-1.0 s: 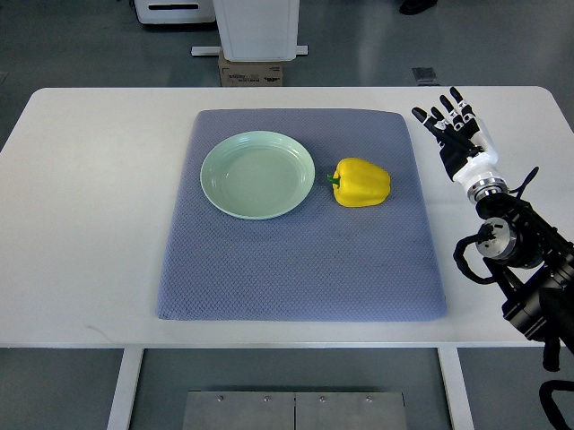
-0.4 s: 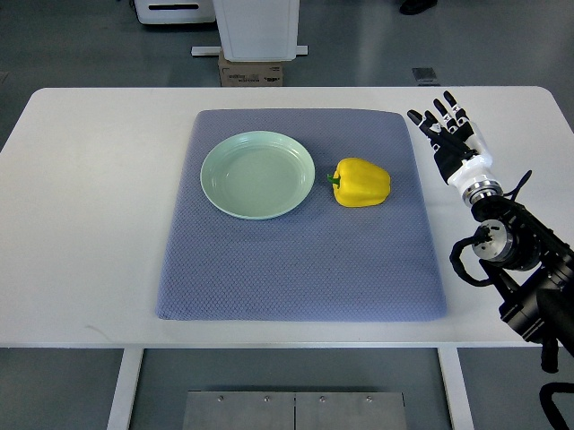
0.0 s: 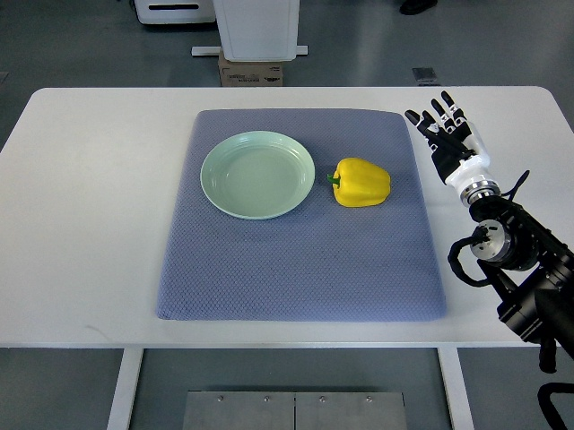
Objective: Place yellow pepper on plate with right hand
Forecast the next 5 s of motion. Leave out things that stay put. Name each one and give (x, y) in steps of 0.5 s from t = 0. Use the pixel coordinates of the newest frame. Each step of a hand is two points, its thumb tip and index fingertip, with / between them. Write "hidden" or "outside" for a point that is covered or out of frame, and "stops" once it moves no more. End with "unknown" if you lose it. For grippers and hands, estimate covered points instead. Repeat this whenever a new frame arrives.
right robot hand: (406, 113)/(443, 92) (405, 112)/(442, 91) (404, 110)/(439, 91) (388, 120)/(421, 93) (372, 128)/(401, 90) (360, 132)/(372, 70) (353, 162)/(339, 103) (360, 190)/(338, 132) (356, 199)/(330, 129) (355, 202)/(329, 135) (356, 206)/(329, 142)

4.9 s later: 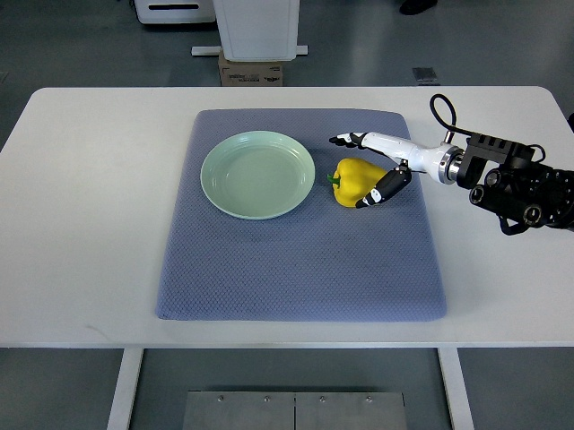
yellow bell pepper: (361, 183) (361, 183) (361, 184) (358, 170) (335, 142) (294, 134) (275, 148) (273, 171) (275, 187) stops
right robot hand: (357, 205)/(330, 140) (353, 210)/(327, 153) (351, 210)/(327, 164) (346, 192)/(327, 152) (321, 163)/(306, 121) (280, 155)/(266, 112) (260, 170)/(245, 127) (259, 193)/(243, 152) (261, 208)/(245, 168) (263, 214)/(247, 174) (267, 218)/(246, 151)

